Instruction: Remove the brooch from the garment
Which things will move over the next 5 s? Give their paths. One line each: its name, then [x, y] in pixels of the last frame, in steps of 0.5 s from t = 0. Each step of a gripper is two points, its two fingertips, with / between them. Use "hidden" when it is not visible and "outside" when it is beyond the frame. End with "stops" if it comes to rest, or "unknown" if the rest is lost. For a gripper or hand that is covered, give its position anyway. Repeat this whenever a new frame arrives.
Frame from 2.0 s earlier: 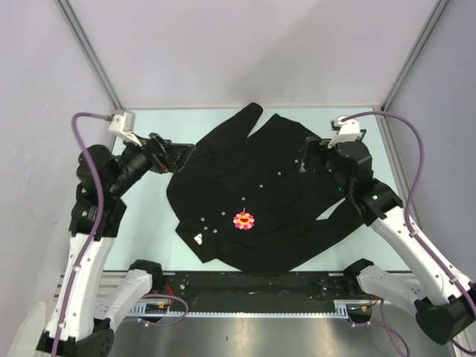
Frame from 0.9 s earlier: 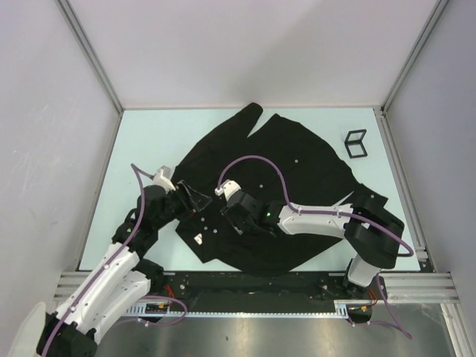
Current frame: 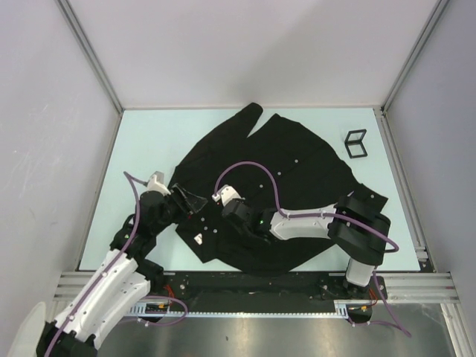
robot's left gripper: [196, 207]/[206, 200] [210, 210]/[217, 206] [226, 221]/[232, 219] [229, 217]/[232, 216] [226, 219]/[229, 218] [230, 223]/[232, 222] [227, 220]/[229, 219] [219, 219]/[223, 217] [225, 224]/[227, 223] stops
robot's right gripper: [238, 220]/[241, 217] [241, 215]/[241, 215] [245, 209]/[245, 209] [240, 215]/[240, 215] [234, 214]/[234, 214] [234, 215]/[244, 211] [233, 227]/[248, 217] [238, 225]/[245, 220] [237, 223]/[243, 219] [237, 221]/[238, 220] [233, 221]/[241, 216]

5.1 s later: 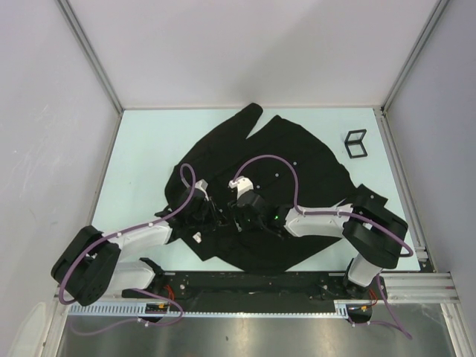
robot's left gripper: [227, 223]/[229, 222] [225, 227]/[226, 226] [230, 215]/[232, 214] [231, 215]/[234, 215] [235, 217]/[236, 217] [236, 217]/[237, 217] [237, 217]/[237, 217] [234, 216]/[235, 216] [225, 221]/[228, 220] stops
robot's right gripper: [233, 220]/[242, 215] [241, 215]/[241, 215] [243, 214]/[243, 214] [243, 213]/[243, 213] [243, 213]/[244, 213] [241, 216]/[247, 214] [239, 221]/[248, 217] [237, 219]/[242, 216] [238, 218]/[239, 218] [236, 221]/[245, 217] [232, 216]/[245, 209]

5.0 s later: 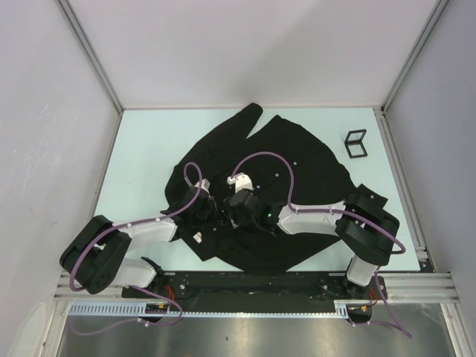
pink flower brooch: hidden hidden hidden [243, 212] [244, 213] [244, 214] [245, 214] [254, 204] [244, 213] [240, 221] [242, 219]
robot's left gripper: [227, 222]/[229, 221] [227, 222]/[230, 221] [225, 223]/[229, 221] [228, 220]/[232, 219] [231, 220]/[235, 218] [231, 220]/[234, 218] [227, 220]/[231, 219] [223, 222]/[226, 221] [221, 210]/[233, 208] [226, 206]/[234, 209] [234, 220]/[238, 222]
robot's right gripper: [232, 216]/[245, 209] [239, 215]/[245, 211] [239, 214]/[242, 213] [240, 215]/[242, 214] [240, 215]/[243, 214] [241, 216]/[243, 215] [243, 217]/[243, 217] [256, 215]/[256, 215] [242, 209]/[242, 209] [241, 226]/[241, 226] [243, 220]/[243, 220]

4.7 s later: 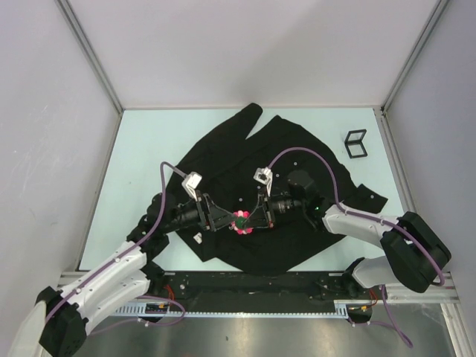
pink flower brooch: [242, 222] [242, 217] [243, 213] [244, 212] [244, 212] [243, 212] stops
robot's left gripper: [230, 213]/[237, 216] [236, 220]/[239, 221] [240, 217]/[240, 217] [241, 217]/[241, 217] [240, 218]/[240, 218] [240, 218]/[240, 218] [237, 217]/[240, 215] [242, 219]/[244, 218] stops
robot's right gripper: [242, 224]/[242, 224] [242, 219]/[242, 219] [243, 215]/[244, 214] [245, 212]/[247, 210] [245, 213]/[246, 212] stops

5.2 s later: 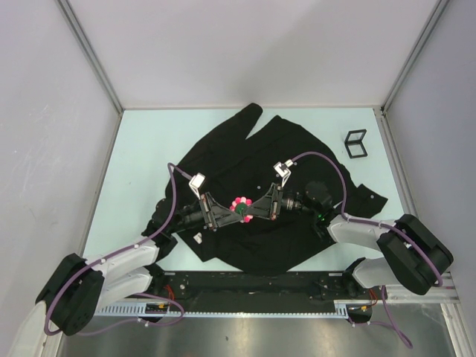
pink flower brooch: [241, 210] [242, 211] [242, 213] [242, 214] [241, 215] [240, 216] [240, 216] [239, 217] stops
robot's left gripper: [242, 217]/[242, 216] [242, 218]/[242, 218] [243, 221]/[243, 221] [243, 223]/[243, 223] [242, 223]/[243, 223] [242, 224]/[243, 224] [242, 225]/[242, 225] [240, 226]/[241, 226] stops
robot's right gripper: [243, 210]/[243, 210] [243, 212]/[243, 212] [243, 215]/[243, 215] [242, 216]/[242, 216] [242, 216]/[242, 216] [241, 217]/[241, 217] [241, 218]/[241, 218] [240, 218]/[240, 218] [239, 220]/[239, 220] stops

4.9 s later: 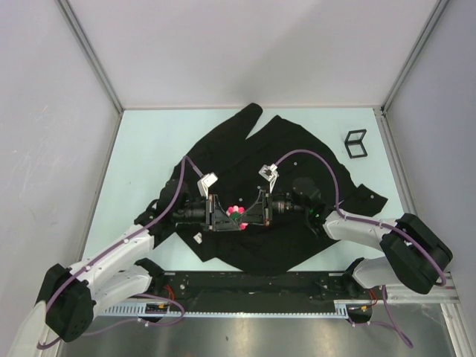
pink flower brooch: [237, 218] [235, 219] [235, 218] [235, 216] [241, 216] [240, 217] [242, 216] [242, 219] [241, 219] [274, 192] hidden
robot's left gripper: [238, 227]/[239, 227] [237, 228]/[238, 228] [237, 227]/[239, 227] [235, 223]/[240, 225] [223, 206]/[229, 209] [234, 210]/[236, 211] [238, 212]/[238, 212] [237, 215]/[237, 215] [237, 214]/[237, 214] [220, 205]/[233, 206] [217, 212]/[230, 215]
robot's right gripper: [237, 220]/[237, 220] [236, 221]/[236, 221] [235, 220]/[235, 220] [236, 217]/[236, 217] [243, 218]/[243, 217] [242, 218]/[242, 218] [243, 217]/[243, 217] [248, 216]/[250, 213] [246, 218]/[246, 218] [275, 195]/[275, 195] [325, 166]/[325, 166]

